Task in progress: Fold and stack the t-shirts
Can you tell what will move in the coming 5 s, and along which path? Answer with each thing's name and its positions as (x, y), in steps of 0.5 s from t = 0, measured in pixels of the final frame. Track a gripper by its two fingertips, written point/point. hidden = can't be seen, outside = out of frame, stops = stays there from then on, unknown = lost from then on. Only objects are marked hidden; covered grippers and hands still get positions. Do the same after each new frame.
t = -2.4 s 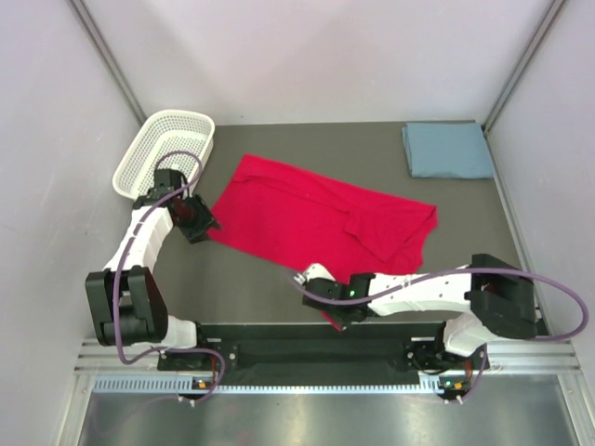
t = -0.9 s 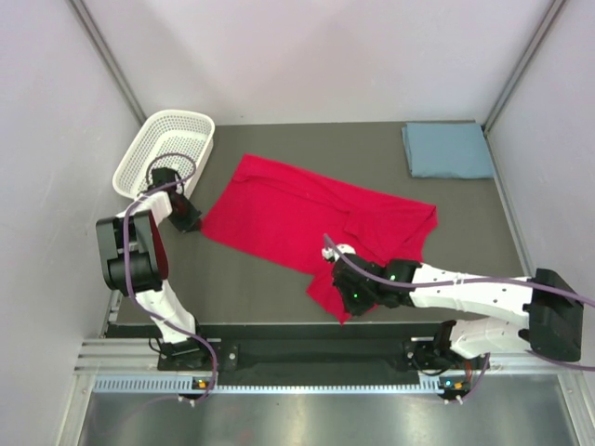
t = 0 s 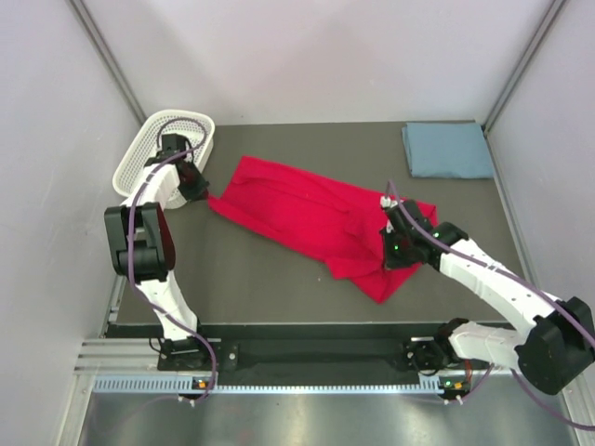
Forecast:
robot's left gripper: (207, 197)/(207, 197) (218, 188)/(218, 188) (226, 186)/(226, 186) (229, 181)/(229, 181) (230, 181)/(230, 181) (231, 179)/(231, 179) (232, 177)/(232, 177) (231, 176)/(244, 168) (242, 179)/(257, 173) (257, 198)/(270, 193) (261, 201)/(272, 196)
robot's right gripper: (385, 264)/(385, 264) (399, 242)/(399, 242) (403, 225)/(403, 225) (404, 217)/(404, 217) (407, 217)/(407, 217) (407, 212)/(407, 212) (406, 213)/(406, 213) (407, 216)/(407, 216) (407, 213)/(420, 213) (396, 248)/(413, 251) (393, 255)/(404, 257)

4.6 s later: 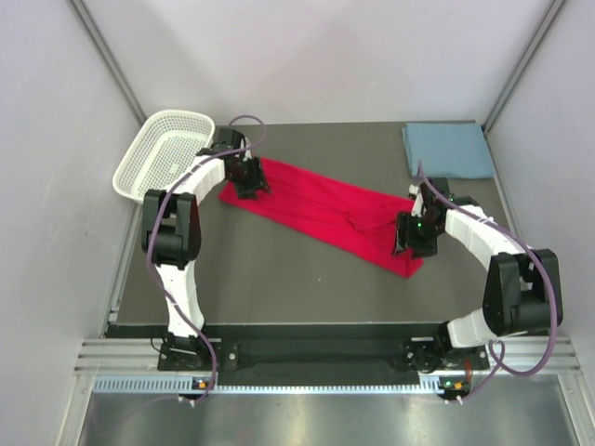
robot's left gripper: (258, 198)/(270, 193) (261, 201)/(272, 196) (262, 205)/(273, 199) (262, 204)/(271, 199) (262, 203)/(272, 198) (263, 192)/(274, 186) (260, 199)/(271, 194) (257, 198)/(268, 193) (241, 177)/(251, 170) (248, 190)/(257, 183) (261, 203)/(271, 197)
robot's right gripper: (394, 254)/(411, 256) (393, 255)/(406, 257) (398, 260)/(404, 261) (410, 256)/(410, 256) (400, 230)/(421, 231) (350, 220)/(360, 217) (352, 223)/(363, 219) (356, 223)/(356, 223) (350, 196)/(351, 196) (368, 209)/(383, 206) (400, 224)/(409, 224)

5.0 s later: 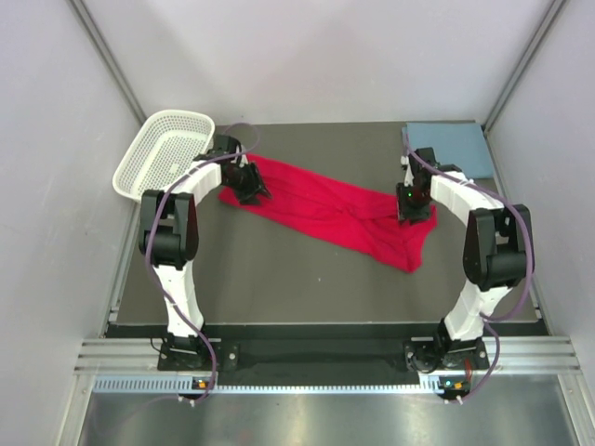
robot's left gripper: (261, 203)/(271, 197) (261, 203)/(270, 197) (261, 202)/(271, 196) (262, 201)/(271, 195) (262, 201)/(271, 195) (262, 202)/(272, 196) (262, 203)/(271, 197) (287, 210)/(296, 205) (292, 213)/(301, 208) stops
robot's right gripper: (400, 224)/(409, 224) (399, 221)/(404, 221) (399, 215)/(404, 215) (401, 215)/(402, 215) (405, 212)/(405, 212) (403, 187)/(403, 187) (394, 196)/(399, 196) (404, 231)/(421, 232) (402, 264)/(417, 267) (409, 267)/(410, 267) (416, 274)/(421, 275)

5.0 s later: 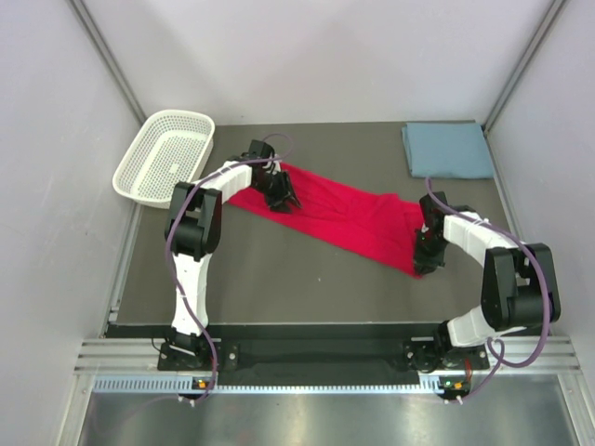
robot's left gripper: (292, 213)/(300, 208) (295, 200)/(307, 195) (349, 197)/(360, 197) (347, 199)/(355, 198) (353, 201)/(358, 200) (351, 199)/(351, 199) (343, 194)/(351, 194) (283, 166)/(303, 163) (243, 184)/(258, 180) (220, 197)/(232, 188) (220, 202)/(233, 191)
robot's right gripper: (417, 274)/(419, 274) (403, 223)/(420, 227) (404, 237)/(421, 241) (406, 247)/(424, 251) (406, 250)/(424, 254) (406, 250)/(424, 253) (404, 251)/(422, 254) (397, 241)/(429, 249) (397, 243)/(428, 249) (409, 244)/(443, 248) (414, 245)/(448, 249)

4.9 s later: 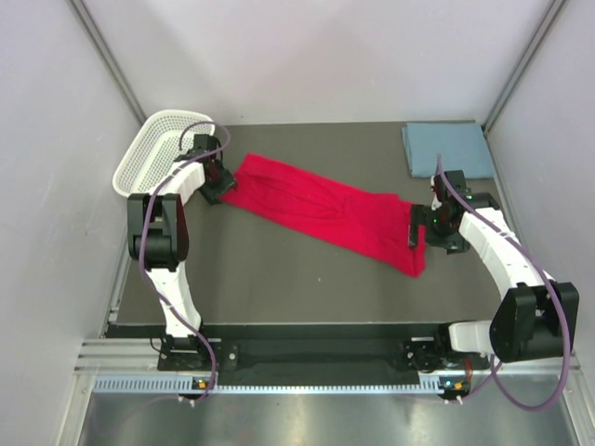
red t-shirt: (333, 210) (333, 210) (333, 211) (331, 216) (326, 229) (323, 234) (323, 235) (323, 235) (323, 235) (323, 235) (321, 230)
robot's left gripper: (221, 201)/(234, 191) (217, 210)/(231, 199) (226, 199)/(226, 199) (224, 222)/(224, 222) (214, 254)/(214, 254) (208, 283)/(231, 266) (252, 199)/(272, 194) (323, 178)/(338, 179) (321, 197)/(337, 199) (315, 192)/(331, 193) (288, 184)/(305, 182)
robot's right gripper: (413, 248)/(448, 251) (415, 240)/(449, 245) (411, 241)/(446, 246) (399, 246)/(431, 254) (392, 233)/(422, 243) (393, 226)/(420, 242) (400, 229)/(431, 242) (405, 197)/(420, 204) (404, 185)/(421, 189) (408, 192)/(415, 193) (404, 183)/(404, 183)

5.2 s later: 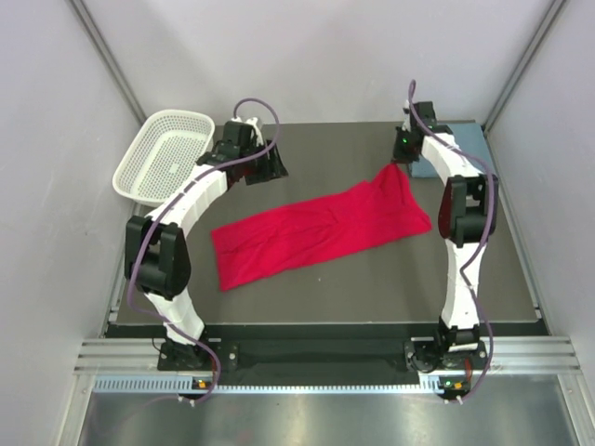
red t-shirt: (321, 229) (312, 215) (310, 213) (310, 214) (310, 214) (310, 214) (310, 214) (315, 222) (322, 237) (326, 248) (326, 248)
robot's left gripper: (270, 179)/(287, 175) (255, 181)/(276, 178) (230, 203)/(255, 201) (221, 210)/(244, 203) (212, 220)/(235, 210) (210, 228)/(232, 218) (210, 232)/(235, 223) (211, 240)/(237, 234) (232, 256)/(257, 252) (247, 247)/(272, 243) (277, 190)/(301, 188)
robot's right gripper: (391, 162)/(391, 162) (361, 127)/(361, 127) (335, 122)/(354, 127) (288, 213)/(308, 216) (252, 292)/(264, 299) (251, 290)/(261, 299) (253, 289)/(256, 292) (282, 305)/(282, 305) (328, 346)/(329, 346) (365, 280)/(378, 289) (377, 213)/(395, 220)

